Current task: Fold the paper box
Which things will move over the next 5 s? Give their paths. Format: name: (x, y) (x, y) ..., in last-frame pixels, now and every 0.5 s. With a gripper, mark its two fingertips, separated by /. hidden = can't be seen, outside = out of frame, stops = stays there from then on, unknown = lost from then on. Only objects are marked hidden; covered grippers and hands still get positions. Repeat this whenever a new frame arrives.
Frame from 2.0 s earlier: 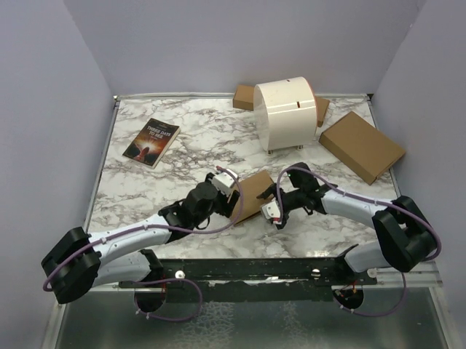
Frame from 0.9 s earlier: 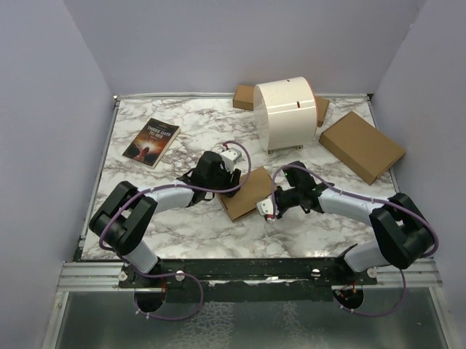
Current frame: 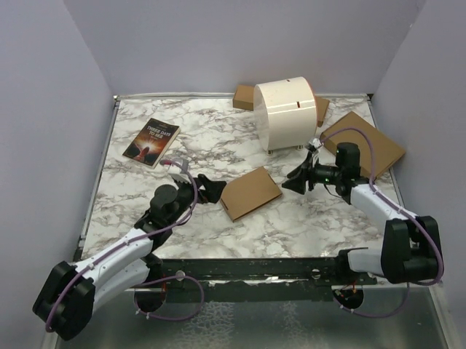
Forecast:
small brown paper box: (250, 193) (250, 193) (249, 193) (252, 193) (254, 192) (254, 192) (260, 197) (267, 203) stops
robot's left gripper: (205, 178)/(225, 181) (206, 192)/(221, 189) (208, 200)/(223, 194) (213, 208)/(228, 201) (209, 182)/(228, 183) (221, 179)/(237, 183) (229, 191)/(240, 193) (249, 203)/(259, 206) (250, 202)/(261, 204) (239, 197)/(251, 199) (247, 201)/(257, 202)
robot's right gripper: (282, 184)/(287, 176) (278, 188)/(282, 187) (279, 191)/(281, 191) (283, 189)/(284, 190) (287, 182)/(291, 182) (287, 192)/(291, 193) (286, 195)/(290, 199) (285, 195)/(289, 198) (286, 194)/(289, 196) (285, 193)/(288, 195) (284, 194)/(286, 195)

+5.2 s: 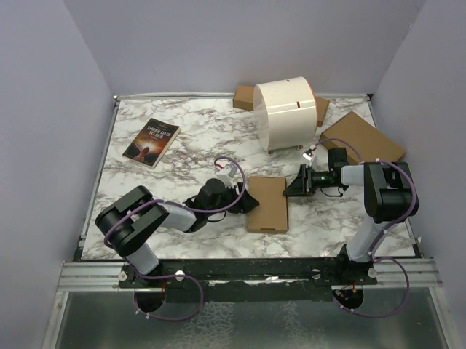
robot's left gripper: (249, 202)/(259, 203) (251, 203)/(261, 204) (254, 204)/(263, 205) (253, 201)/(264, 202) (246, 202)/(259, 203) (240, 204)/(254, 202) (246, 204)/(259, 200) (251, 204)/(263, 200) (258, 205)/(266, 203) stops

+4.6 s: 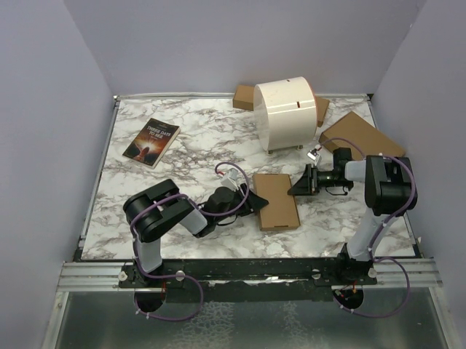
small brown paper box: (276, 201) (276, 201) (275, 200) (260, 195) (226, 189) (191, 190) (175, 193) (173, 195) stops
robot's left gripper: (261, 203)/(267, 201) (261, 203)/(267, 202) (260, 203)/(266, 201) (250, 197)/(256, 197) (219, 176)/(227, 177) (183, 178)/(191, 181) (172, 182)/(180, 186) (189, 181)/(211, 191) (205, 176)/(227, 180) (198, 135)/(221, 139) (181, 90)/(210, 97)
robot's right gripper: (288, 192)/(290, 193) (290, 190)/(292, 190) (286, 189)/(289, 188) (293, 178)/(298, 174) (297, 176)/(302, 172) (298, 175)/(303, 171) (298, 175)/(303, 171) (299, 175)/(304, 171) (301, 174)/(306, 168) (324, 135)/(346, 117) (351, 77)/(387, 50)

